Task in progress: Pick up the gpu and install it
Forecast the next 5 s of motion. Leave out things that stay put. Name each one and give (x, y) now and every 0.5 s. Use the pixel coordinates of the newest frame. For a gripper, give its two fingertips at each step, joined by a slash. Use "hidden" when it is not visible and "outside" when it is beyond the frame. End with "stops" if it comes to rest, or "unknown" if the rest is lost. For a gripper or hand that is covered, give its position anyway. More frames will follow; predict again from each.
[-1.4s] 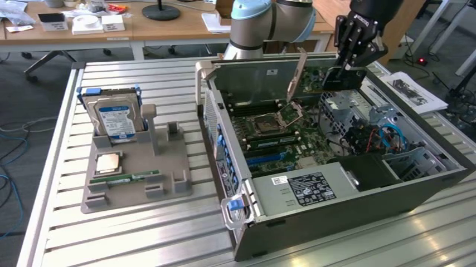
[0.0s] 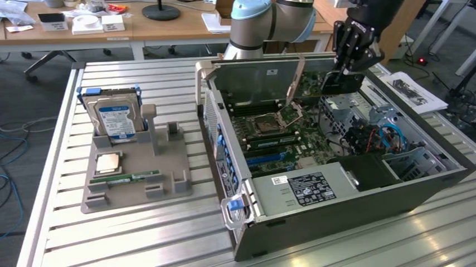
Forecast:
green graphics card with black fan: (325, 80) (323, 81) (321, 83) (319, 84) (315, 84) (311, 85) (310, 85) (309, 85) (309, 85) (308, 87) (306, 90)
gripper: (336, 76)/(340, 81) (335, 78)/(339, 83) (332, 79)/(336, 84) (330, 80)/(334, 85) (330, 80)/(334, 85) (323, 81)/(326, 86) (320, 81)/(324, 86) (320, 81)/(323, 86) (320, 81)/(323, 86) (319, 82)/(323, 88) (318, 85)/(321, 90)

